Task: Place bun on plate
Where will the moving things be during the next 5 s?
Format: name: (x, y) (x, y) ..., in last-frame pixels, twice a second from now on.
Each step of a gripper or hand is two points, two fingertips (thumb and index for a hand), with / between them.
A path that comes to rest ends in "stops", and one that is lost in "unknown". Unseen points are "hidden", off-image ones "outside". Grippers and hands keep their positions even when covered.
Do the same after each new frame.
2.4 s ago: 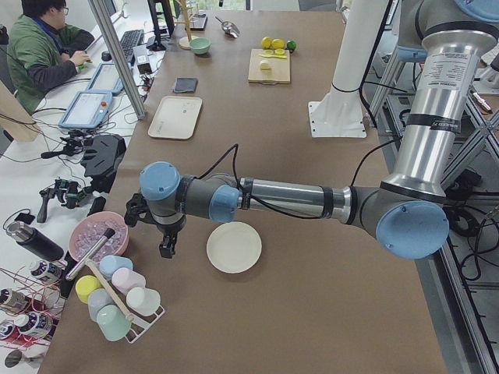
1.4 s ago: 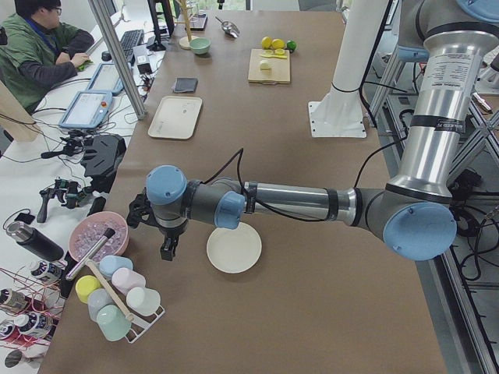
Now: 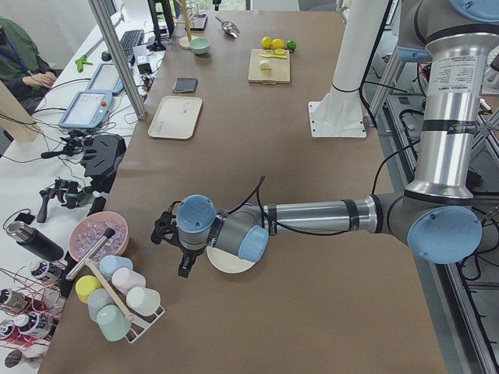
robot's left gripper: (187, 270)/(198, 243) (184, 263)/(196, 237) (182, 256)/(192, 230) (182, 256)/(193, 229) (184, 259)/(195, 233) (192, 263)/(202, 237) (201, 272)/(211, 246) (213, 273)/(222, 252) (220, 272)/(229, 253) (222, 272)/(229, 256) (225, 265)/(226, 263)

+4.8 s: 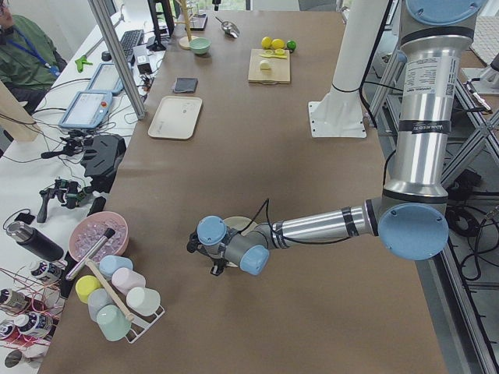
round cream plate: (236, 242) (229, 234) (221, 227) (219, 191) (219, 145) (222, 111) (234, 113) (246, 115) stops
robot's left gripper: (224, 267)/(227, 262) (222, 263)/(224, 261) (211, 250)/(211, 249) (190, 204)/(191, 202) (197, 149)/(197, 148) (217, 125)/(217, 124) (236, 122)/(236, 121) (243, 126)/(244, 125) (240, 131)/(244, 118) (222, 138)/(227, 121) (197, 155)/(204, 138)
robot's right gripper: (216, 10)/(214, 4) (215, 11)/(213, 5) (215, 11)/(213, 4) (215, 13)/(213, 7) (216, 20)/(213, 14) (216, 20)/(213, 14) (216, 21)/(214, 15) (218, 23)/(215, 17) (220, 26)/(216, 20) stops

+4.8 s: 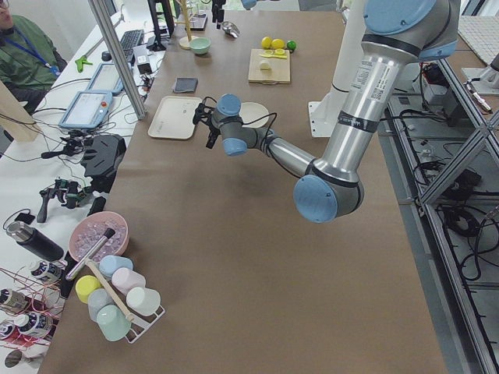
pale yellow bun: (265, 65) (265, 65) (265, 65) (265, 65) (265, 65) (265, 65) (264, 65) (264, 64) (263, 63) (254, 68) (243, 74)
robot's left gripper: (208, 145)/(215, 128) (186, 165)/(194, 148) (176, 174)/(187, 157) (176, 173)/(188, 156) (180, 171)/(192, 154) (180, 169)/(191, 152) (179, 170)/(191, 153) (177, 173)/(188, 157) (177, 174)/(188, 158) (177, 173)/(189, 156) (178, 169)/(189, 153)
robot's right gripper: (218, 28)/(214, 23) (222, 28)/(219, 22) (240, 33)/(237, 28) (247, 49)/(245, 44) (255, 63)/(253, 56) (261, 64)/(260, 57) (265, 66)/(263, 59) (264, 67)/(264, 62) (263, 64)/(262, 63) (255, 57)/(255, 57) (242, 69)/(241, 68)

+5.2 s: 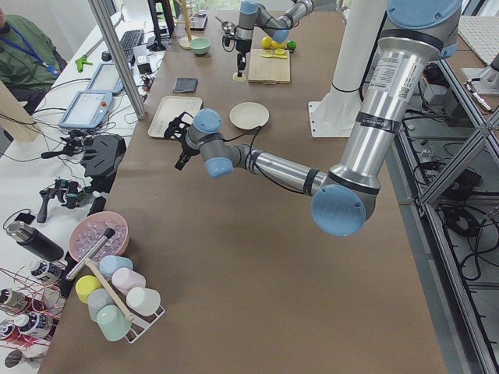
pale yellow bun: (239, 76) (246, 88) (253, 100) (255, 109) (252, 114) stops
hand on the right: outside outside outside outside outside outside outside (59, 60)/(64, 65) (80, 58)/(88, 63) stops
robot's left gripper: (178, 167)/(190, 151) (182, 161)/(192, 145) (184, 160)/(193, 142) (185, 162)/(194, 144) (188, 162)/(196, 144) (182, 168)/(190, 149) (167, 184)/(173, 163) (148, 209)/(156, 184) (143, 235)/(150, 207) (142, 253)/(147, 222) (146, 260)/(150, 230)
robot's right gripper: (239, 76)/(239, 75) (243, 91)/(242, 90) (253, 103)/(252, 102) (259, 108)/(254, 104) (257, 105)/(250, 99) (246, 97)/(241, 91) (230, 79)/(229, 73) (222, 54)/(221, 47) (222, 29)/(220, 21) (226, 19)/(224, 11) (230, 13)/(229, 5)

